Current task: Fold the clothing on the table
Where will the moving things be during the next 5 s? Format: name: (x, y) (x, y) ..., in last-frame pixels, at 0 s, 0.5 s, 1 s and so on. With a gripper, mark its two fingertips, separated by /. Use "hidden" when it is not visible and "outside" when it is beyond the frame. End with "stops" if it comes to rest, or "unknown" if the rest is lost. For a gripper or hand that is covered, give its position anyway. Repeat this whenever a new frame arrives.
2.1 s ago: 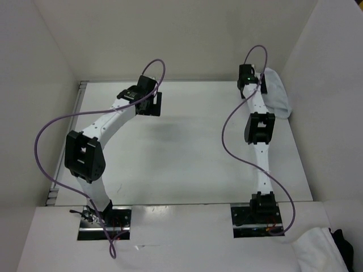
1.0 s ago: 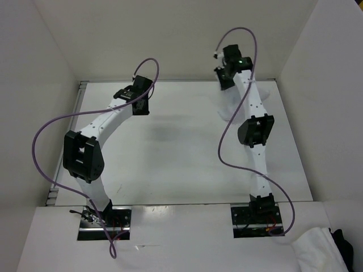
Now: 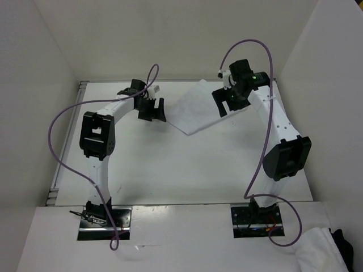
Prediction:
white cloth garment: (203, 108) (203, 108) (202, 98) (202, 85) (208, 92) (221, 109) (215, 104) (222, 109) (204, 114) (188, 126) (180, 131)
robot's left gripper: (153, 120)/(166, 121) (163, 111)/(174, 113) (172, 116)/(172, 116) (200, 83)/(200, 83) (226, 56)/(226, 56) (227, 76)/(227, 76) (227, 76)/(227, 76) (234, 74)/(234, 74) (184, 91)/(184, 91) (147, 131)/(150, 131) (141, 143)/(158, 143)
robot's right gripper: (222, 116)/(239, 108) (238, 128)/(257, 122) (246, 129)/(265, 125) (250, 128)/(269, 126) (248, 132)/(266, 130) (238, 131)/(255, 127) (233, 129)/(250, 126) (235, 125)/(251, 123) (235, 124)/(251, 122) (233, 126)/(248, 123) (224, 134)/(236, 134)

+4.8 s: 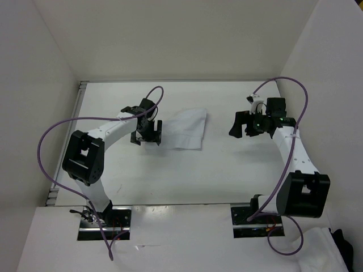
white cloth garment: (180, 131) (180, 131) (180, 131) (176, 131) (171, 130) (169, 131) (173, 131) (173, 131) (174, 129) (174, 127) (179, 114)
robot's left gripper: (141, 144)/(158, 144) (144, 145)/(158, 143) (146, 147)/(157, 144) (141, 144)/(152, 140) (138, 151)/(148, 147) (124, 141)/(135, 137) (135, 141)/(144, 137) (143, 141)/(143, 141) (149, 86)/(149, 86) (149, 144)/(149, 144) (152, 89)/(152, 89)
robot's right gripper: (229, 133)/(244, 130) (218, 136)/(229, 143) (196, 146)/(207, 150) (188, 142)/(197, 145) (183, 145)/(190, 147) (190, 146)/(190, 146) (194, 145)/(194, 145) (196, 145)/(196, 145) (186, 95)/(186, 95) (206, 138)/(206, 138) (212, 99)/(212, 99)

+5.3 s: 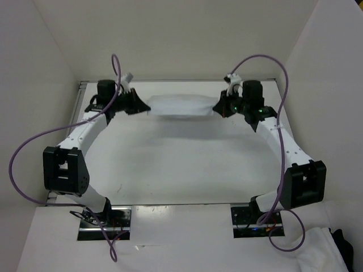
white cloth garment: (183, 106) (188, 128) (190, 130) (192, 132) (191, 131) (189, 128) (185, 124) stops
robot's left gripper: (150, 108)/(150, 108) (155, 149)/(155, 149) (156, 154)/(159, 153) (155, 148)/(160, 146) (172, 138)/(172, 138) (171, 140)/(171, 140) (159, 126)/(159, 126) (152, 141)/(164, 138) (157, 154)/(168, 150) (155, 156)/(167, 153) (157, 151)/(165, 148)
robot's right gripper: (214, 108)/(214, 108) (221, 141)/(221, 141) (219, 144)/(226, 143) (230, 137)/(231, 137) (217, 145)/(217, 145) (209, 143)/(209, 143) (204, 132)/(204, 132) (207, 127)/(220, 124) (210, 149)/(223, 147) (210, 147)/(221, 145) (212, 144)/(217, 144)

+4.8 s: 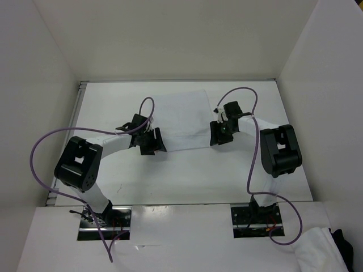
white cloth garment: (183, 122) (183, 122) (183, 122) (183, 122) (183, 123) (185, 134) (183, 134) (180, 134) stops
robot's left gripper: (155, 153)/(166, 150) (158, 151)/(163, 149) (156, 151)/(164, 148) (158, 151)/(158, 151) (157, 152)/(157, 152) (156, 151)/(156, 151) (156, 146)/(156, 146) (149, 142)/(149, 142) (146, 138)/(146, 138) (148, 130)/(148, 130) (140, 137)/(151, 130)
robot's right gripper: (211, 145)/(219, 144) (214, 144)/(215, 144) (214, 144)/(214, 144) (214, 144)/(214, 144) (217, 136)/(217, 136) (223, 141)/(223, 141) (220, 142)/(220, 142) (213, 135)/(213, 135) (209, 127)/(209, 127) (207, 121)/(207, 121) (203, 119)/(212, 120)

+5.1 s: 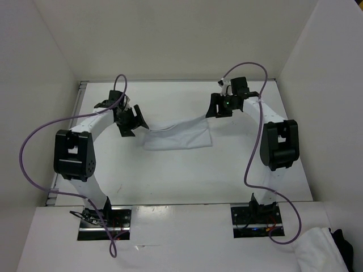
white cloth garment: (178, 134) (178, 133) (178, 133) (179, 133) (184, 131) (184, 132) (184, 132) (184, 132) (184, 132) (183, 136) (188, 137)
robot's left gripper: (135, 135)/(148, 128) (153, 116)/(153, 116) (163, 138)/(164, 137) (162, 138)/(163, 138) (159, 142)/(161, 141) (158, 144)/(160, 143) (157, 144)/(159, 143) (156, 143)/(159, 142) (156, 144)/(159, 143) (153, 139)/(155, 138) (147, 139)/(149, 139)
robot's right gripper: (206, 116)/(215, 116) (211, 112)/(211, 112) (200, 132)/(200, 132) (207, 136)/(207, 136) (216, 128)/(218, 128) (209, 134)/(223, 134) (206, 128)/(218, 128) (205, 121)/(215, 121) (205, 122)/(209, 123) (206, 127)/(206, 127) (208, 120)/(208, 120)

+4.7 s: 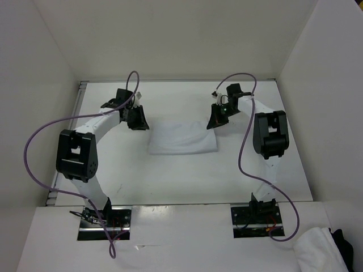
white cloth garment: (183, 138) (193, 137) (194, 133) (193, 130) (190, 132) stops
robot's left gripper: (146, 129)/(149, 129) (153, 142)/(155, 141) (169, 147)/(171, 147) (172, 146)/(174, 146) stops
robot's right gripper: (208, 128)/(208, 128) (208, 119)/(208, 119) (207, 109)/(207, 109) (191, 114)/(191, 114) (184, 119)/(184, 119) (184, 131)/(184, 131) (178, 126)/(178, 126) (173, 131)/(183, 128) (190, 116)/(197, 113) (203, 129)/(203, 129) (200, 123)/(200, 123)

